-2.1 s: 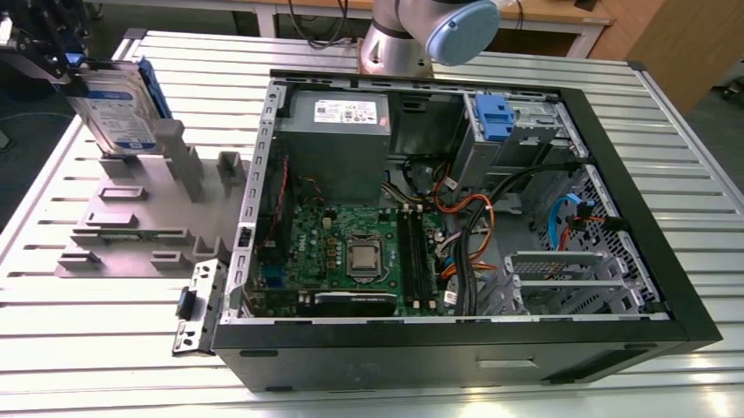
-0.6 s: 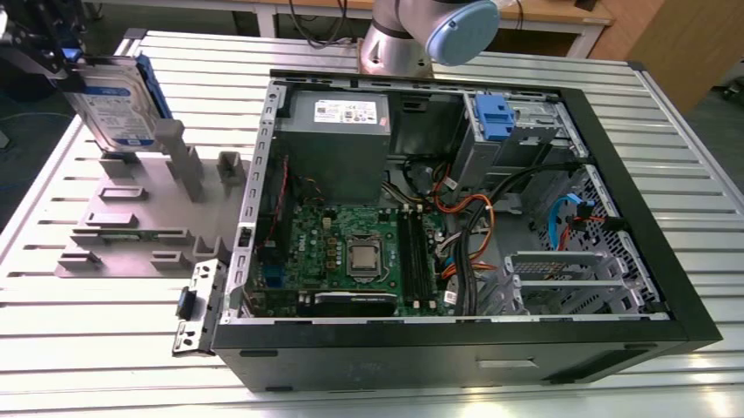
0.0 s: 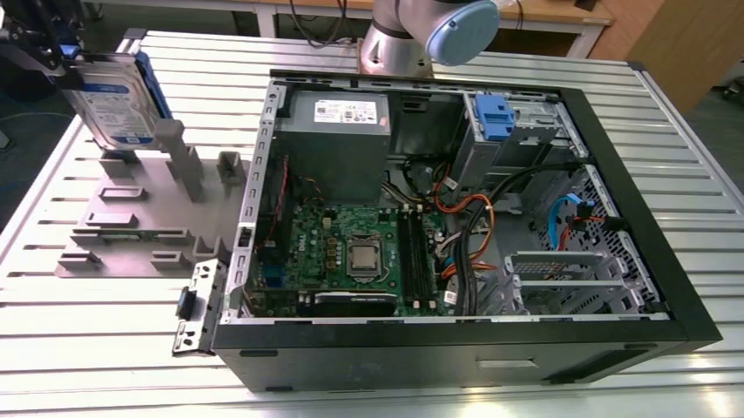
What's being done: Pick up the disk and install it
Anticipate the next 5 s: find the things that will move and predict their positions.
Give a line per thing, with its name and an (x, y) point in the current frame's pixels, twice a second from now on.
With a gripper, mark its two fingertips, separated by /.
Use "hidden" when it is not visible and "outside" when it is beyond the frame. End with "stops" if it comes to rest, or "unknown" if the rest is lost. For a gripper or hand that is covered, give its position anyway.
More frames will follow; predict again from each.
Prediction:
hard disk in blue caddy: (120, 102) (118, 99) (116, 96) (115, 95) (115, 93) (114, 92) (113, 91) stops
gripper: (85, 74)/(75, 88) (83, 71)/(73, 85) (80, 66)/(70, 80) (79, 64)/(69, 78) (78, 64)/(69, 78) (78, 62)/(68, 76) (77, 60)/(67, 74) (76, 59)/(66, 73) stops

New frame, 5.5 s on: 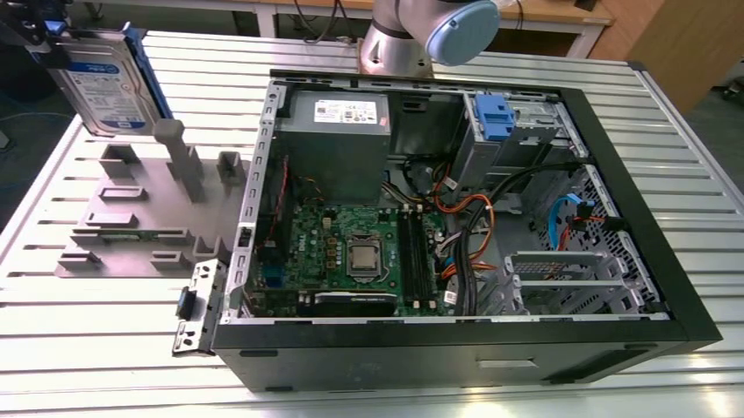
hard disk in blue caddy: (110, 85) (110, 83) (109, 81) (109, 80) (108, 78) (107, 77) (106, 75) stops
gripper: (73, 53)/(62, 68) (72, 52)/(62, 66) (71, 51)/(61, 65) (70, 49)/(60, 63) (69, 47)/(59, 62) (68, 46)/(58, 60) (67, 44)/(57, 58) (66, 42)/(56, 57) stops

